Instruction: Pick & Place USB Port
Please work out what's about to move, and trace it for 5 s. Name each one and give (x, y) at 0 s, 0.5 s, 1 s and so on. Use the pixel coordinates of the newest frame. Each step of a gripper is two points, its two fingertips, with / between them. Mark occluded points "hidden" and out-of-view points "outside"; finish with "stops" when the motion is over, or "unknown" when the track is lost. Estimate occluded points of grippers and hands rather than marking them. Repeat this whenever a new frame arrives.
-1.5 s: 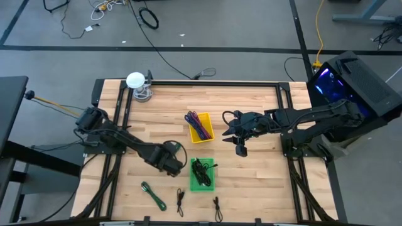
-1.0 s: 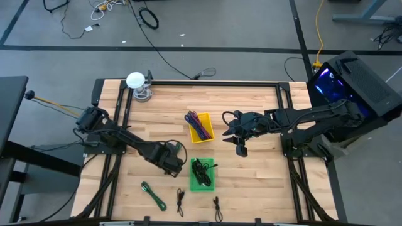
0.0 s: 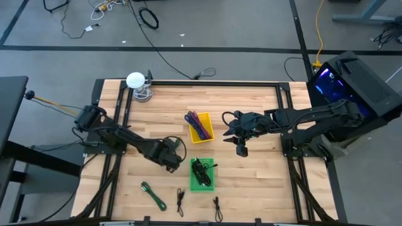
green coiled cable: (174, 154) (185, 141) (196, 127) (200, 124) (200, 126) (201, 127) stops
robot's left gripper: (166, 157)/(166, 157) (178, 135)/(178, 135) (194, 125)/(194, 125) (198, 129)/(198, 129) (196, 133)/(197, 133) (197, 132)/(198, 134) (199, 131)/(201, 132) (200, 135)/(201, 136) (200, 131)/(201, 132) (196, 135)/(198, 136) (173, 162)/(173, 163)

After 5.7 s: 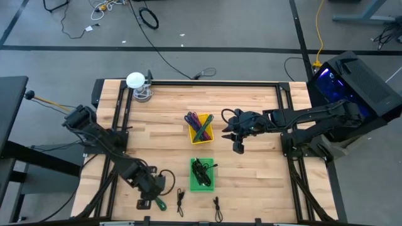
green coiled cable: (154, 196) (155, 195) (155, 194) (160, 188) (176, 162) (193, 130) (200, 124) (199, 122) (199, 124) (200, 125) (202, 127)
robot's left gripper: (154, 194)/(153, 196) (156, 194)/(154, 203) (155, 192)/(152, 198) (160, 191)/(160, 192) (181, 155)/(181, 156) (198, 126)/(199, 127) (201, 124)/(202, 125) (201, 121)/(201, 122) (200, 125)/(201, 125) (202, 126)/(203, 127) (202, 126)/(204, 128)

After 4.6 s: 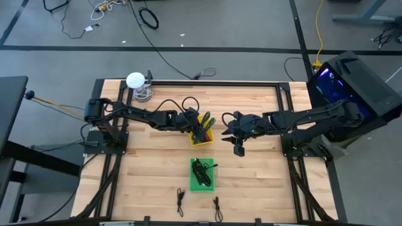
black USB cable: (180, 202) (180, 202) (180, 202) (180, 202) (180, 202) (180, 202) (180, 202) (180, 202) (179, 202) (178, 201) (183, 190)
robot's left gripper: (202, 126)/(203, 127) (201, 126)/(204, 128) (206, 123)/(209, 125) (207, 151)/(208, 154) (202, 186)/(200, 191) (187, 197)/(188, 201) (179, 198)/(182, 200) (177, 199)/(179, 200) (181, 194)/(183, 196) (182, 198)/(182, 198) (189, 177)/(189, 178)
robot's right gripper: (222, 139)/(222, 135) (221, 139)/(221, 134) (221, 139)/(221, 134) (225, 145)/(225, 140) (236, 181)/(236, 177) (235, 190)/(234, 185) (234, 188)/(233, 183) stops

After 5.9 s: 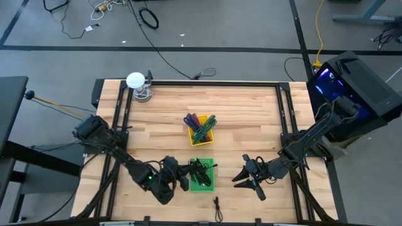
robot's left gripper: (192, 166)/(192, 167) (195, 167)/(195, 167) (197, 168)/(199, 170) (196, 164)/(200, 168) (197, 167)/(200, 171) (196, 165)/(200, 169) (197, 162)/(202, 166) (196, 166)/(198, 169) (189, 177)/(190, 179) (187, 179)/(188, 181) (186, 180)/(188, 183)
robot's right gripper: (234, 187)/(232, 182) (234, 187)/(233, 182) (234, 187)/(233, 182) (234, 187)/(233, 181) (234, 187)/(233, 182) (234, 187)/(233, 182) (234, 187)/(233, 182) (234, 187)/(233, 181) (233, 194)/(232, 189) (226, 215)/(225, 210) outside/(225, 223)

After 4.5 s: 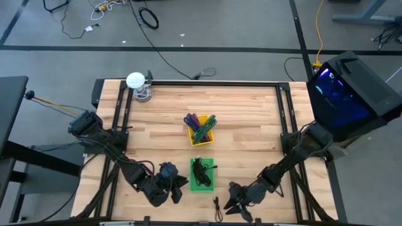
black USB cable: (218, 210) (218, 210) (218, 210) (218, 210) (218, 210) (218, 209) (218, 209) (216, 205) (211, 193) (206, 182) (204, 174)
green plastic tray: (202, 175) (202, 175) (202, 175) (202, 175) (202, 175) (202, 175) (202, 175) (202, 173) (203, 171) (203, 168) (203, 166)
black cable bundle: (202, 173) (202, 173) (202, 173) (202, 173) (202, 173) (202, 173) (202, 173) (202, 172) (202, 169) (203, 167) (203, 165)
robot's right gripper: (226, 215)/(225, 210) outside/(225, 223) outside/(225, 222) (224, 224)/(223, 217) (219, 214)/(220, 207) (214, 204)/(215, 198) (217, 200)/(217, 198) (214, 214)/(214, 214) (203, 192)/(203, 192) (201, 177)/(201, 176) (202, 168)/(202, 168)

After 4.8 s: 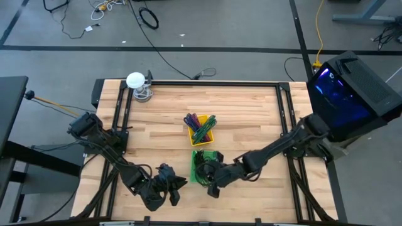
robot's left gripper: (186, 180)/(188, 182) (186, 180)/(188, 183) (186, 180)/(188, 183) (186, 180)/(188, 183) (186, 180)/(188, 183) (186, 180)/(188, 183) (187, 180)/(188, 182) (187, 180)/(188, 182) (186, 176)/(187, 179) (177, 152)/(178, 155) (166, 139)/(168, 142)
robot's right gripper: (200, 176)/(200, 176) (205, 170)/(205, 170) (205, 172)/(205, 172) (205, 172)/(206, 167) (206, 172)/(208, 166) (211, 175)/(212, 169) (204, 175)/(205, 169) (202, 173)/(202, 168) (212, 164)/(213, 159) (237, 158)/(237, 154) (247, 149)/(247, 145)

